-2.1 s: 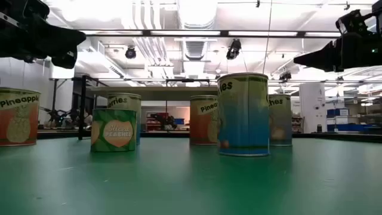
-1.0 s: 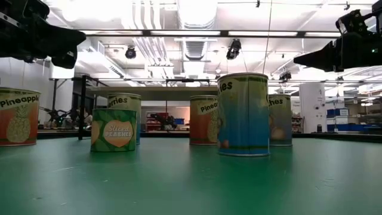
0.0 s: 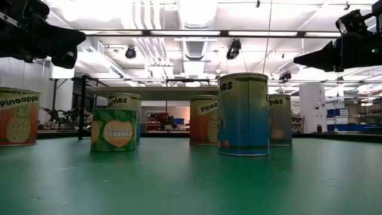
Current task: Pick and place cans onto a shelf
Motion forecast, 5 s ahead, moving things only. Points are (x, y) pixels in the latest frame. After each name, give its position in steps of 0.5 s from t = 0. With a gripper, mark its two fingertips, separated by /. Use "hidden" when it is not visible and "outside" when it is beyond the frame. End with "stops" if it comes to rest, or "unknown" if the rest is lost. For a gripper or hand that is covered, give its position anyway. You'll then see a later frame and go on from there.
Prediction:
robot's left gripper: (84, 36)/(84, 36) (84, 36)/(84, 36) (84, 36)/(84, 36) (84, 36)/(84, 36) (84, 36)/(84, 36) (84, 33)/(84, 33) (82, 13)/(82, 13) outside outside outside outside
robot's right gripper: (293, 69)/(293, 69) (293, 69)/(293, 69) (293, 69)/(293, 69) (293, 69)/(293, 69) (293, 69)/(293, 69) (293, 69)/(293, 69) (293, 69)/(293, 69) (287, 52)/(287, 52) (274, 43)/(274, 43) (258, 36)/(258, 36) (244, 43)/(244, 43)

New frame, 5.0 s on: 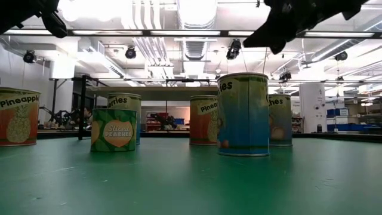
orange pineapple can: (205, 120) (205, 120) (205, 120) (205, 120) (204, 118) (203, 117) (198, 95) (186, 58) (176, 56) (173, 70) (175, 71)
robot's right gripper: (244, 43)/(244, 43) (236, 62)/(236, 62) (225, 58)/(225, 59) (219, 84)/(221, 87) (217, 107)/(220, 107) (207, 108)/(211, 108) (205, 85)/(211, 90) (185, 35)/(193, 44) (175, 52)/(186, 54) (172, 62)/(184, 64) (173, 54)/(186, 58)

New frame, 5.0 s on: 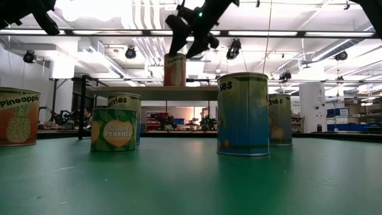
orange pineapple can: (175, 71) (175, 71) (155, 70) (144, 70) (142, 70) (142, 70) (142, 70) (136, 71) (124, 71) stops
robot's left gripper: outside outside outside outside outside (151, 27)/(151, 27) (146, 52)/(146, 52) (140, 59)/(140, 59) (124, 57)/(124, 57) (128, 38)/(128, 38) (98, 48)/(98, 48)
robot's right gripper: (173, 54)/(186, 58) (196, 47)/(200, 48) (171, 56)/(171, 56) (192, 59)/(192, 59) (219, 40)/(219, 40) (226, 31)/(226, 31) (229, 38)/(229, 38) (229, 38)/(229, 38) (230, 39)/(230, 39) stops

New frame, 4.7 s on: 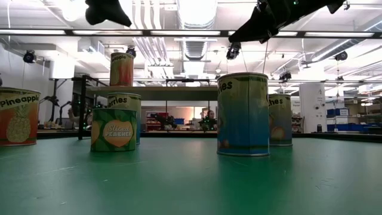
grey-purple peaches can: (276, 120) (276, 120) (276, 120) (276, 120) (276, 120) (276, 120) (275, 120) (272, 115) (244, 58) (195, 33) (169, 55)
robot's left gripper: (131, 25)/(131, 25) (92, 80)/(92, 80) (102, 80)/(102, 80) (102, 79)/(102, 79) (103, 78)/(103, 78) (104, 78)/(104, 78) (107, 75)/(107, 75) (115, 66)/(115, 66) (129, 8)/(129, 8) outside outside
robot's right gripper: (230, 39)/(230, 39) (230, 40)/(230, 40) (211, 52)/(211, 52) (251, 56)/(251, 56) (277, 65)/(272, 68) (287, 85)/(275, 83) (287, 109)/(279, 108) (272, 107)/(268, 107) (247, 43)/(243, 53) (189, 10)/(189, 19) (167, 53)/(169, 55)

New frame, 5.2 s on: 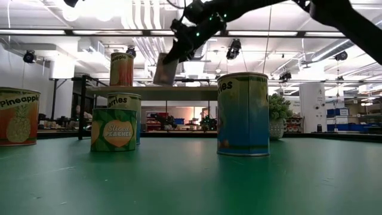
grey-purple peaches can: (165, 69) (164, 73) (167, 74) (166, 74) (166, 74) (155, 75) (143, 76) (136, 76) (134, 76) stops
robot's right gripper: (164, 63)/(167, 65) (163, 69)/(166, 71) (163, 69)/(167, 72) (165, 55)/(169, 58) (183, 48)/(184, 51) (173, 76)/(173, 76) (164, 76)/(164, 76) (153, 74)/(153, 74) (146, 73)/(146, 73) (144, 67)/(144, 67) (158, 29)/(158, 29)

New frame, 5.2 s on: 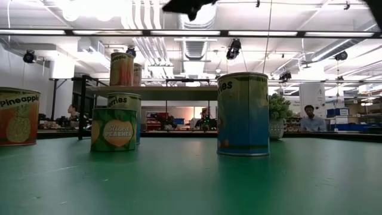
robot's left gripper: outside (141, 28)/(141, 28) (129, 58)/(129, 58) (137, 65)/(137, 65) (134, 66)/(134, 66) (133, 34)/(133, 34) (50, 60)/(50, 60) (22, 84)/(26, 84) (12, 85)/(39, 88) (10, 94)/(40, 98) (11, 100)/(35, 103)
robot's right gripper: (165, 9)/(165, 9) outside outside outside outside (236, 2)/(236, 2) (238, 6)/(238, 6) (238, 5)/(238, 5) (239, 9)/(239, 9) (241, 12)/(241, 12) (241, 13)/(241, 13)

